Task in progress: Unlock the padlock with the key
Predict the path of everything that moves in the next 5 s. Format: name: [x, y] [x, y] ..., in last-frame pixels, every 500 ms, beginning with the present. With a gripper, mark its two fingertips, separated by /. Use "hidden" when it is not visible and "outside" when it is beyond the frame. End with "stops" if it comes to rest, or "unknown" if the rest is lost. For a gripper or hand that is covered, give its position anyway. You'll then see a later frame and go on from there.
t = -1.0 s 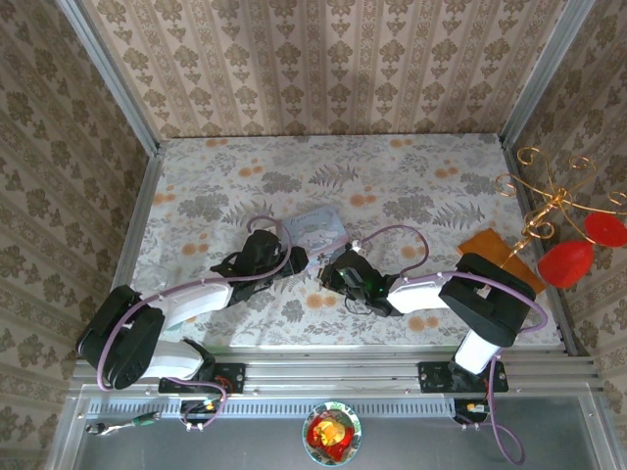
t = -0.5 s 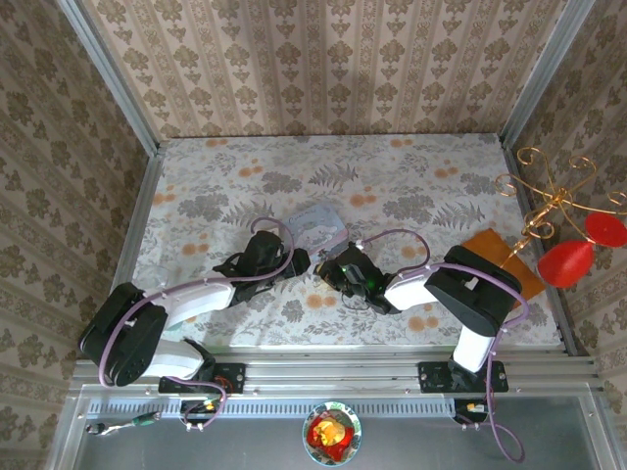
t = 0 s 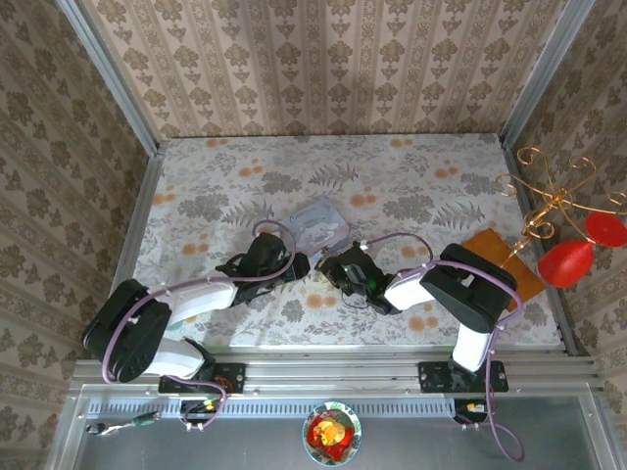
small black padlock with key: [322, 261] [326, 260] [329, 258] [332, 255] [335, 251] [337, 248] [338, 248] [338, 247] [345, 244] [357, 246] [371, 258]
robot's left gripper: [287, 268]/[305, 263] [277, 251]/[297, 244] [280, 250]/[299, 243] [284, 248]/[303, 242] [285, 248]/[303, 242] [285, 249]/[304, 242] [287, 249]/[306, 243] [287, 249]/[306, 243] [287, 248]/[305, 242] [261, 249]/[283, 244] [226, 261]/[251, 257]
robot's right gripper: [324, 265]/[325, 266] [325, 263]/[326, 265] [332, 259]/[333, 260] [332, 257]/[333, 259] [336, 252]/[337, 254] [341, 250]/[342, 251] [340, 251]/[341, 252] [340, 250]/[341, 251] [339, 243]/[341, 244] [361, 243]/[363, 244] [375, 260]/[376, 260]

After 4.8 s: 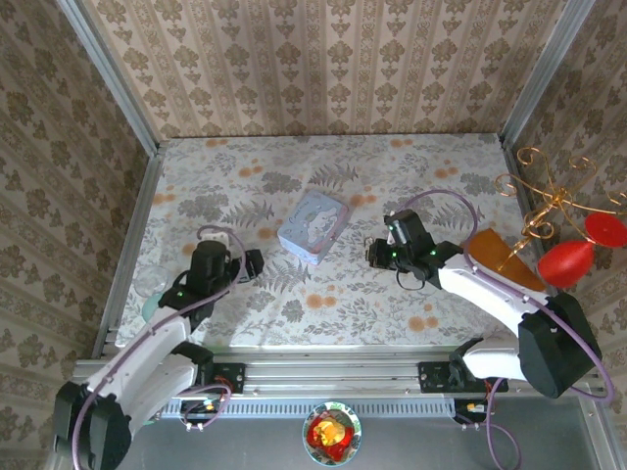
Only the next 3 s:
small black padlock with key: [369, 252] [375, 272] [368, 279] stops
robot's left gripper: [233, 258]/[257, 254] [222, 260]/[248, 258] [216, 260]/[243, 256] [194, 241]/[231, 237] [194, 234]/[229, 238] [182, 224]/[217, 223] [182, 224]/[216, 221]
robot's right gripper: [372, 253]/[373, 254] [376, 276]/[381, 276] [378, 272]/[393, 272] [394, 242]/[428, 237] [400, 242]/[434, 231] [403, 225]/[437, 215] [416, 220]/[449, 219]

